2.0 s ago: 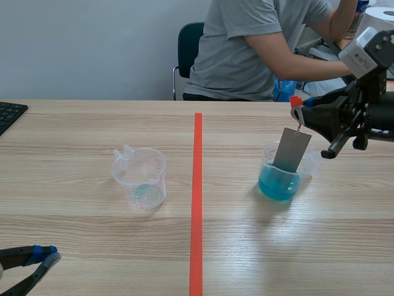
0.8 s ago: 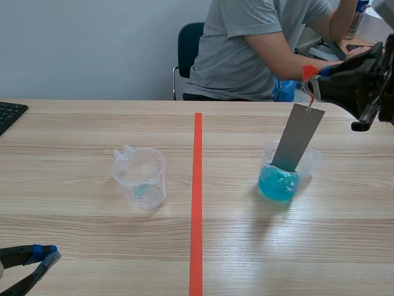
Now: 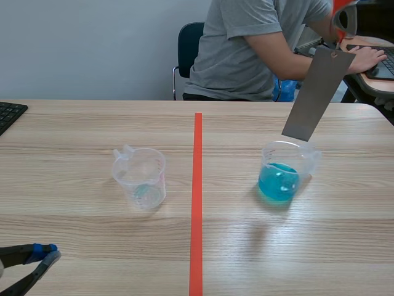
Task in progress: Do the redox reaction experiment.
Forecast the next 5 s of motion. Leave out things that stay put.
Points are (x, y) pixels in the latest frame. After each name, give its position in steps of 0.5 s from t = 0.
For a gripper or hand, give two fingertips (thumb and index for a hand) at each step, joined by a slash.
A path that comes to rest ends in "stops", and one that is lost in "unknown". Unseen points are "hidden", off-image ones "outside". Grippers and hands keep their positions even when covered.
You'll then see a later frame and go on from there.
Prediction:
hand on the left: (368, 47)/(383, 51) (369, 47)/(384, 48) (369, 47)/(384, 50) (371, 47)/(385, 49) (368, 46)/(383, 50) (369, 46)/(384, 49) (366, 46)/(381, 49) (368, 46)/(383, 50) (359, 41)/(373, 44) (254, 88)/(260, 94) (170, 67)/(165, 81)
robot's left gripper: (50, 250)/(50, 250) (50, 250)/(50, 250) (57, 231)/(57, 231) (90, 189)/(90, 189) (149, 149)/(149, 149) (218, 128)/(218, 128) (230, 133)/(230, 133) (256, 121)/(256, 121) (263, 131)/(263, 131) (277, 125)/(277, 125) (277, 126)/(277, 126)
robot's right gripper: (341, 18)/(341, 17) (346, 11)/(347, 10) stops

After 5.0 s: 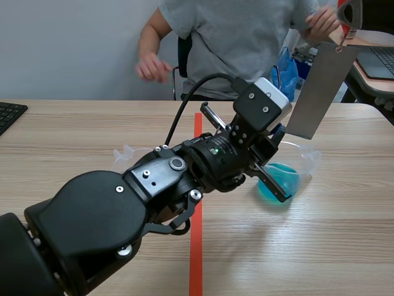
metal plate with red clip: (324, 85) (324, 85) (324, 85) (324, 85) (324, 85) (324, 85) (324, 85) (324, 85) (323, 85) (300, 66) (237, 69)
hand on the left: (170, 67)/(165, 81) (106, 77)/(110, 89) (193, 62)/(199, 72) (281, 48)/(289, 55) (353, 41)/(365, 44) (366, 46)/(380, 49) (371, 46)/(384, 50) (371, 46)/(384, 49) (370, 46)/(382, 49) (371, 47)/(384, 50) (366, 45)/(380, 49)
hand on the right: (307, 20)/(311, 26) (274, 97)/(278, 105) (314, 78)/(323, 82) (354, 59)/(367, 59) (379, 43)/(393, 43) (388, 39)/(393, 42) (390, 38)/(392, 43) (389, 39)/(391, 44) stops
robot's left gripper: (277, 126)/(277, 126) (277, 126)/(277, 126) (277, 126)/(277, 126) (272, 129)/(272, 129) (230, 136)/(230, 136) (161, 148)/(161, 148) (89, 198)/(89, 198) (56, 207)/(56, 207) (39, 156)/(39, 156) (41, 126)/(41, 126) (41, 128)/(41, 128)
robot's right gripper: (346, 12)/(347, 11) (346, 12)/(347, 11) (346, 12)/(347, 11) (346, 12)/(347, 11) (346, 12)/(347, 11) (346, 12)/(347, 11) (346, 12)/(347, 11) (346, 12)/(347, 11) (346, 12)/(347, 11) outside outside

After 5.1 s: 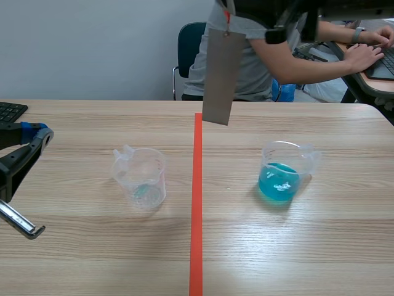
metal plate with red clip: (222, 71) (151, 81) (129, 95) (132, 118) (139, 138) (130, 163) (109, 181) stops
robot's left gripper: (41, 128)/(41, 128) (41, 128)/(41, 128) (41, 128)/(41, 128) (41, 128)/(41, 128) (41, 128)/(41, 128) (41, 128)/(41, 128) (41, 128)/(41, 128) (41, 128)/(41, 128) (41, 128)/(41, 128) (41, 129)/(41, 129) (1, 140)/(1, 140)
robot's right gripper: outside (130, 5)/(131, 4) (117, 32)/(118, 31) (118, 58)/(119, 57) (128, 89)/(129, 88) (128, 110)/(132, 105) (92, 134)/(127, 93) (114, 148)/(148, 112) (190, 111)/(225, 80) (264, 125)/(304, 92) (316, 149)/(362, 110)

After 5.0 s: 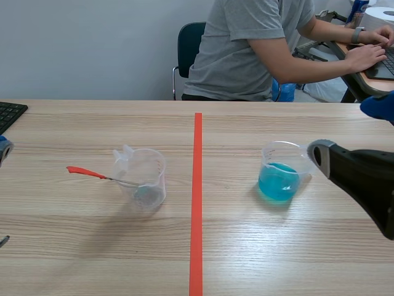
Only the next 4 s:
hand on the left: (371, 46)/(384, 49) (371, 46)/(384, 49) (371, 46)/(384, 49) (371, 46)/(384, 49) (371, 46)/(384, 49) (371, 46)/(384, 49) (358, 40)/(370, 41) (303, 50)/(312, 55) (254, 63)/(259, 72)
hand on the right: (388, 41)/(390, 46) (388, 41)/(390, 46) (389, 41)/(390, 46) (389, 40)/(390, 45) (389, 39)/(390, 45) (390, 38)/(390, 44) (388, 39)/(390, 44) (383, 38)/(391, 43) (379, 37)/(392, 42)
robot's left gripper: (1, 140)/(1, 140) outside (0, 154)/(0, 154) (6, 151)/(13, 156) outside/(39, 173) outside/(29, 182) outside/(39, 175) outside/(51, 152) outside/(51, 153)
robot's right gripper: (316, 149)/(362, 110) (340, 149)/(388, 110) stops

